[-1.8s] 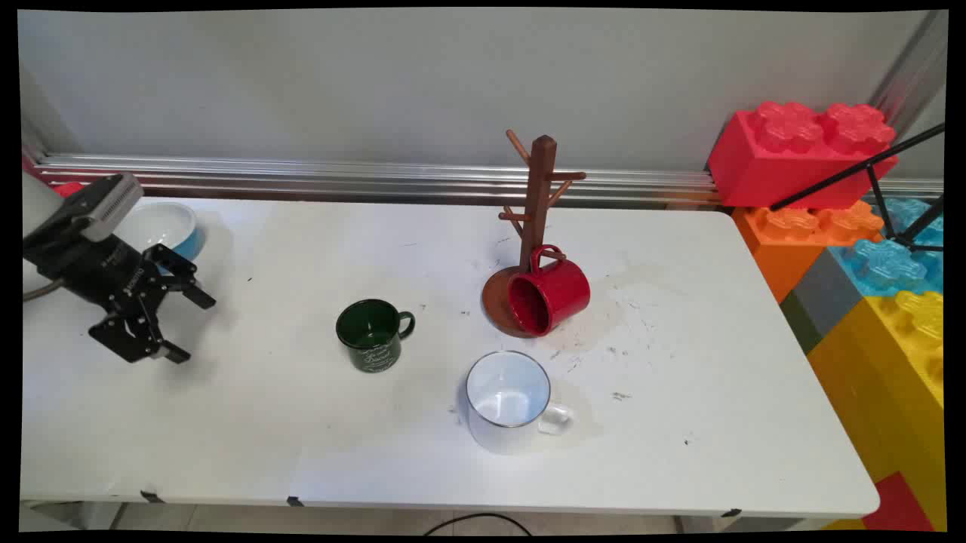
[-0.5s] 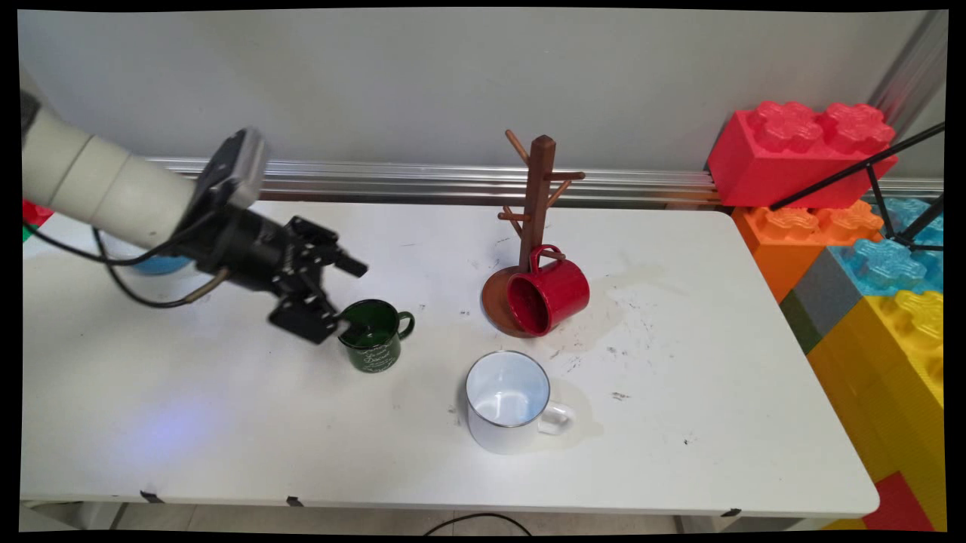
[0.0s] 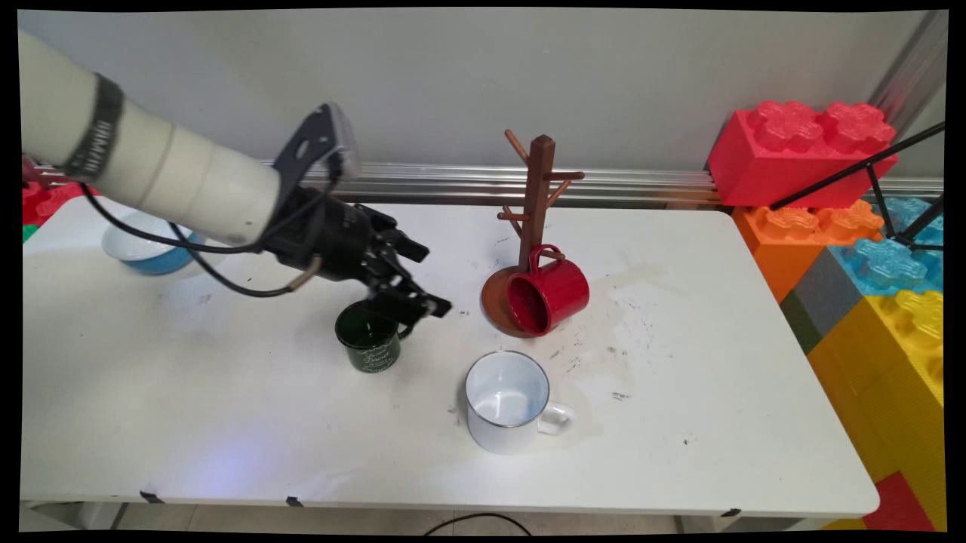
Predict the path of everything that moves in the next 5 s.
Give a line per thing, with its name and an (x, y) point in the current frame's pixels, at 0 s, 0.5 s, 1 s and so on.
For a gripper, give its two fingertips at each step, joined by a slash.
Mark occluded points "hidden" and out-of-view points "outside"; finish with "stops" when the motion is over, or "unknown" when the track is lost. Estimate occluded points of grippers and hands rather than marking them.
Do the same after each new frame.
black two-finger gripper: (447, 309)/(426, 253) (503, 311)/(472, 280) (526, 314)/(492, 286) (545, 318)/(510, 291) (562, 321)/(525, 294) (568, 320)/(531, 293) (574, 319)/(537, 293) (583, 321)/(546, 294) (592, 317)/(555, 291) (597, 311)/(558, 288) (597, 308)/(557, 286)

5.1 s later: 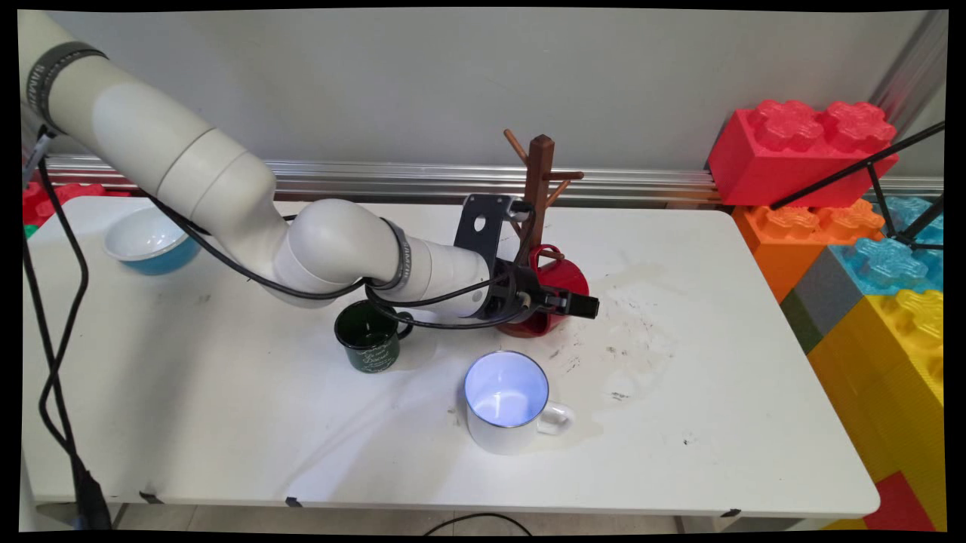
red mug: (549, 294) (549, 294) (549, 294) (553, 293) (557, 292) (561, 291) (560, 290) (568, 290) (587, 299) (617, 309) (640, 314)
black two-finger gripper: (596, 308)/(557, 285) (597, 307)/(558, 285) (598, 306)/(558, 285) (590, 307)/(560, 290) (581, 307)/(561, 295) (572, 308)/(563, 300) (571, 305)/(562, 299) (579, 308)/(570, 300) (596, 318)/(587, 311) (629, 331)/(619, 322) (649, 338)/(638, 329)

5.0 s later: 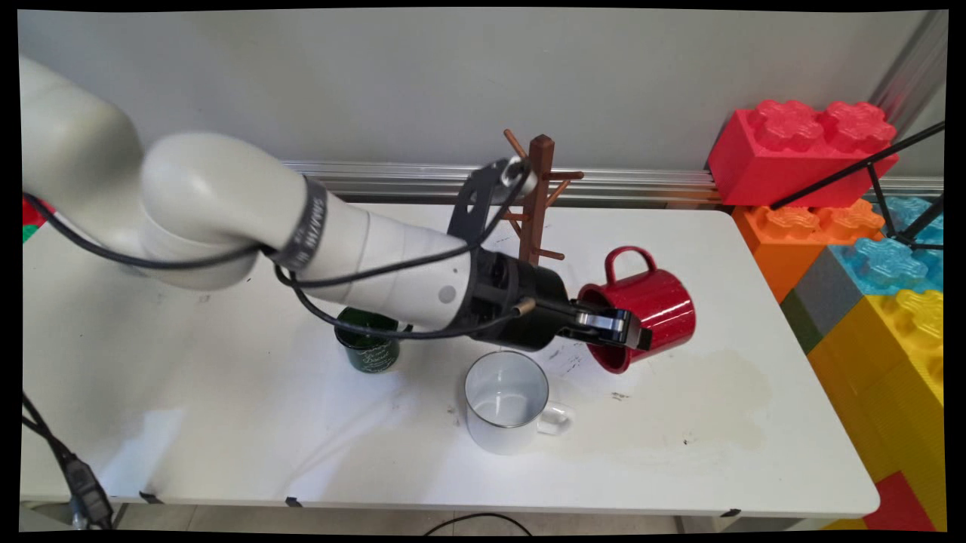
red mug: (640, 314) (636, 286) (616, 257) (594, 230) (540, 221) (483, 209) (430, 189) (380, 164) (350, 154) (349, 157) (349, 163)
black two-finger gripper: (649, 338)/(638, 329) (640, 316)/(630, 307) (612, 292)/(604, 283) (581, 269)/(576, 260) (519, 258)/(519, 248) (455, 245)/(460, 234) (401, 220)/(407, 210) (351, 191)/(359, 182) (320, 176)/(329, 167) (320, 179)/(329, 170) (325, 189)/(332, 180)

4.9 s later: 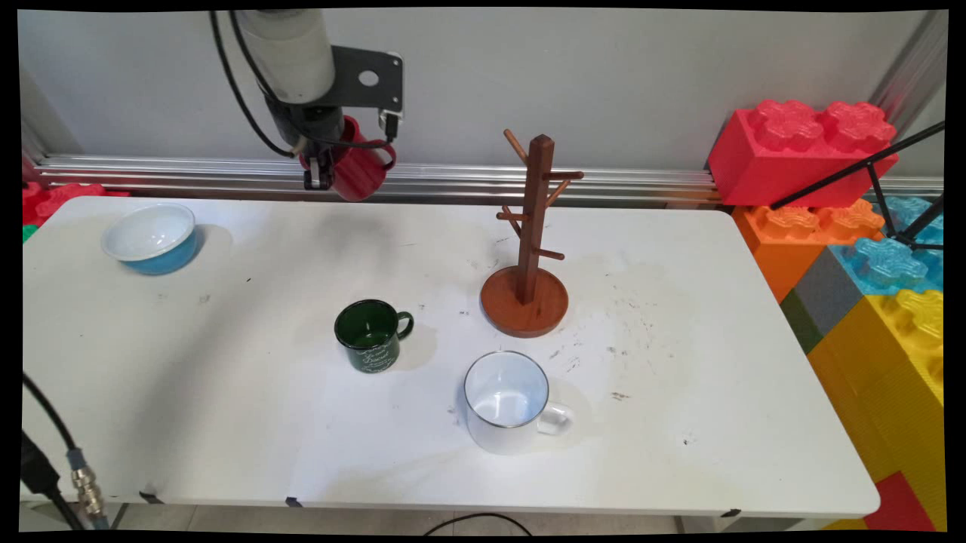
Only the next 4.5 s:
red mug: (349, 160) (352, 185) (362, 205) (372, 224) (375, 233) (377, 242) (377, 251) (377, 261) (377, 268) (376, 271)
black two-finger gripper: (323, 186)/(331, 176) (337, 211)/(342, 201) (351, 227)/(355, 218) (366, 243)/(369, 234) (370, 251)/(372, 242) (374, 260)/(375, 251) (376, 271)/(378, 262) (377, 281)/(379, 272) (379, 288)/(381, 277) (379, 300)/(382, 271)

